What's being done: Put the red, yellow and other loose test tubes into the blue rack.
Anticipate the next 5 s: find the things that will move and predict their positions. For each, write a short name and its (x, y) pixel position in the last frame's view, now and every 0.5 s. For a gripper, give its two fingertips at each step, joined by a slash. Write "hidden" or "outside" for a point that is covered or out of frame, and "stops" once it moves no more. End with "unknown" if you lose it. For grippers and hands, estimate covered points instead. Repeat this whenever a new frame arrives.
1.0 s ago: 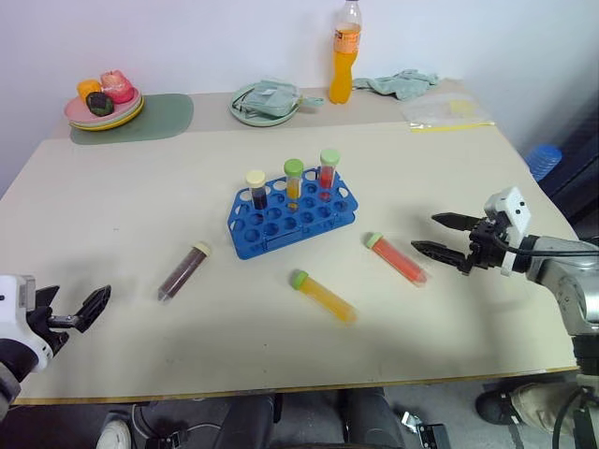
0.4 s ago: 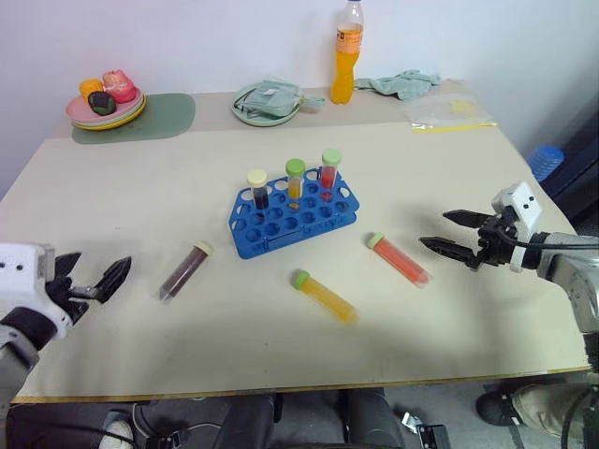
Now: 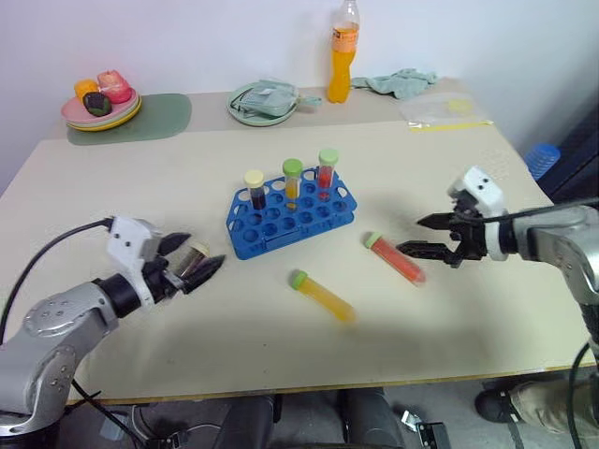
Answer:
red test tube with light green cap: (397, 259) (397, 259) (390, 260) (370, 189) (348, 157) (338, 176) (335, 181) (338, 194) stops
left gripper: (192, 235)/(226, 255) (279, 288)/(300, 333) (294, 290)/(316, 338) (260, 252)/(290, 283) (239, 228)/(274, 246) (244, 234)/(280, 251) (245, 234)/(281, 252) (243, 236)/(278, 255) (226, 267)/(251, 298) (241, 288)/(262, 327) (241, 285)/(264, 324)
right gripper: (396, 247)/(416, 222) (370, 253)/(379, 242) (382, 261)/(391, 251) (360, 193)/(375, 183) (339, 157)/(358, 153) (329, 174)/(347, 170) (327, 180)/(343, 176) (344, 191)/(376, 174) (316, 280)/(334, 248) (308, 306)/(328, 281) (312, 297)/(322, 284)

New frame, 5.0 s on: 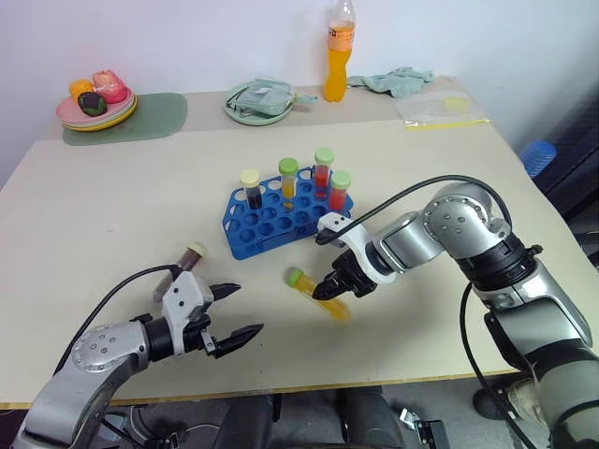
yellow test tube with green cap: (318, 294) (302, 205) (296, 189) (297, 197) (299, 209) (301, 209) (295, 209) (300, 208) (304, 208) stops
dark test tube with cream cap: (180, 272) (180, 272) hidden hidden hidden (179, 272) (172, 276) (207, 246) (242, 217) (268, 200) (271, 209)
left gripper: (241, 285)/(264, 324) (224, 257)/(253, 285) (222, 244)/(253, 268) (224, 244)/(255, 268) (227, 244)/(258, 268) (161, 236)/(183, 238) (179, 267)/(193, 275) (209, 237)/(223, 244) (239, 208)/(254, 212) (262, 192)/(280, 195) (256, 198)/(280, 205)
right gripper: (312, 297)/(322, 284) (295, 210)/(310, 198) (291, 194)/(305, 184) (282, 196)/(303, 180) (272, 201)/(306, 174) (275, 215)/(300, 170) (298, 281)/(300, 229) (298, 280)/(304, 232) (298, 280)/(308, 235) (298, 279)/(311, 237) (303, 272)/(319, 231)

